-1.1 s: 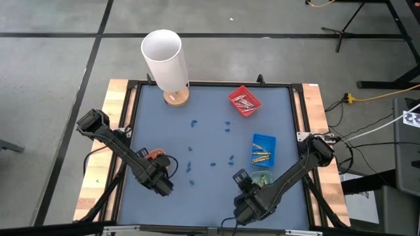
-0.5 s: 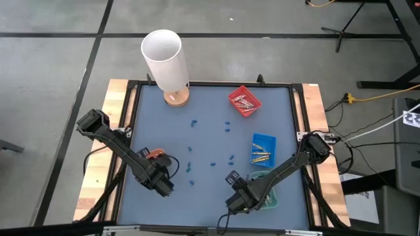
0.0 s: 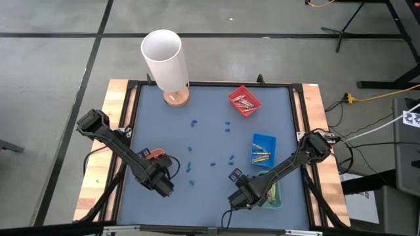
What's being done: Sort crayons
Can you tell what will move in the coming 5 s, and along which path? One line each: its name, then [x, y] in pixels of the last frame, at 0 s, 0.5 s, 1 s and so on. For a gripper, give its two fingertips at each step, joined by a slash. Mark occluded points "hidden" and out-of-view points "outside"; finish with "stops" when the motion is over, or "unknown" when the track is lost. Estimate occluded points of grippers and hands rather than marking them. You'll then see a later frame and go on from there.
robot's left gripper: [154, 166]/[156, 170] [155, 166]/[157, 170] [160, 168]/[162, 172] [165, 165]/[168, 169] [162, 131]/[164, 137] [153, 117]/[155, 122] [167, 130]/[167, 135] [168, 125]/[167, 130] [162, 124]/[162, 129] [164, 127]/[164, 131] [165, 127]/[165, 132]
robot's right gripper: [247, 187]/[242, 183] [245, 186]/[244, 185] [237, 184]/[236, 184] [208, 175]/[208, 175] [178, 168]/[178, 167] [162, 164]/[162, 163] [155, 166]/[155, 165] [156, 167]/[155, 164] [156, 164]/[154, 157] [174, 154]/[172, 148] [221, 130]/[221, 129]

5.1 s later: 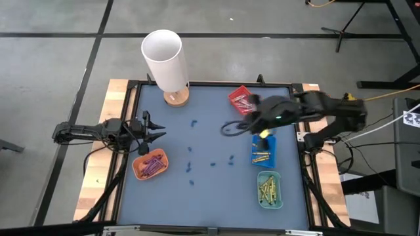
robot's right gripper: [234, 128]/[234, 127] [262, 133]/[262, 133] [263, 139]/[263, 139] [271, 133]/[270, 133] [266, 134]/[266, 133] [264, 129]/[264, 128] stops

